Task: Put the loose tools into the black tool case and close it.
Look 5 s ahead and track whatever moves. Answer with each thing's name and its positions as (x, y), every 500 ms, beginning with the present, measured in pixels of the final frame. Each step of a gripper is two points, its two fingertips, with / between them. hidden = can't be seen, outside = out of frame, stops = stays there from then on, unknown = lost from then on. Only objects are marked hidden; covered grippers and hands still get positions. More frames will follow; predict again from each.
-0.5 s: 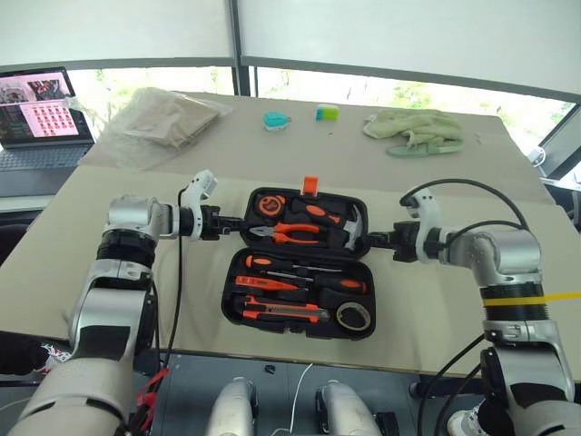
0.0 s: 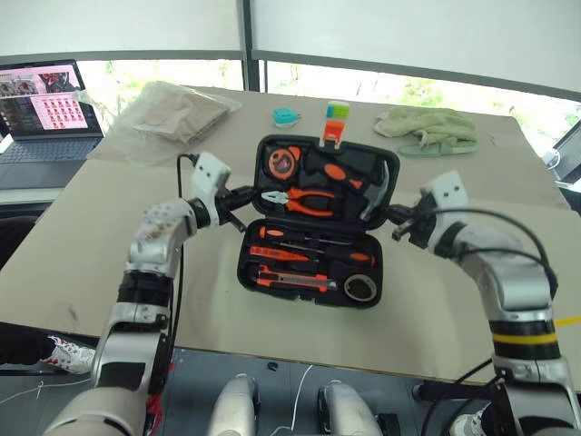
black tool case with orange latch: (317, 222) (314, 245) (311, 268) (310, 277) (315, 273) (319, 270) (318, 268) (315, 264) (315, 262) (314, 261) (311, 257)
left gripper: (261, 188)/(261, 193) (239, 191)/(246, 202) (218, 194)/(232, 211) (244, 210)/(251, 223) (275, 231)/(277, 243) (305, 251)/(303, 263) (319, 258)/(315, 268) (323, 255)/(318, 264) stops
right gripper: (381, 208)/(380, 213) (390, 261)/(388, 266) (398, 313)/(395, 320) (382, 337)/(380, 341) (373, 327)/(371, 331) (363, 317)/(362, 320) (351, 306)/(350, 309) (346, 293)/(345, 296) (347, 292)/(346, 295) (338, 298)/(337, 301) (336, 286)/(335, 289)

